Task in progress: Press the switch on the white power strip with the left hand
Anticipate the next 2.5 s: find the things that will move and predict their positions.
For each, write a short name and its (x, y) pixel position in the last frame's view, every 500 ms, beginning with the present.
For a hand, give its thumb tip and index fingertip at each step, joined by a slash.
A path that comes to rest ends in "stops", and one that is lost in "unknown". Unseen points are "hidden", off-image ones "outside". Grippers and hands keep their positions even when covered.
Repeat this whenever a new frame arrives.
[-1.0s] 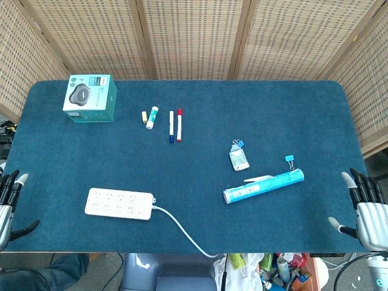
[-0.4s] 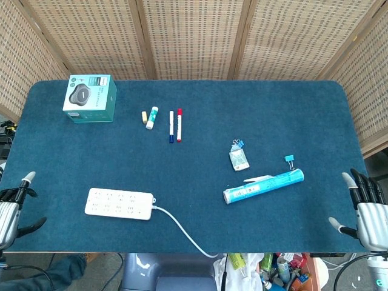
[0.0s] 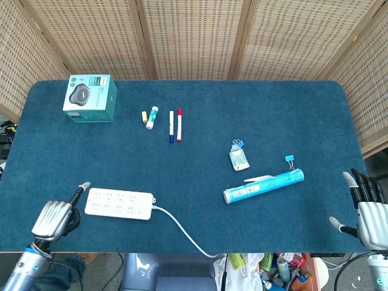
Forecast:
left robot hand: (77, 210)/(89, 184) (106, 216)/(119, 197) (121, 219)/(133, 204) (126, 219)/(137, 205) (118, 209)/(130, 194) (77, 201)/(68, 169)

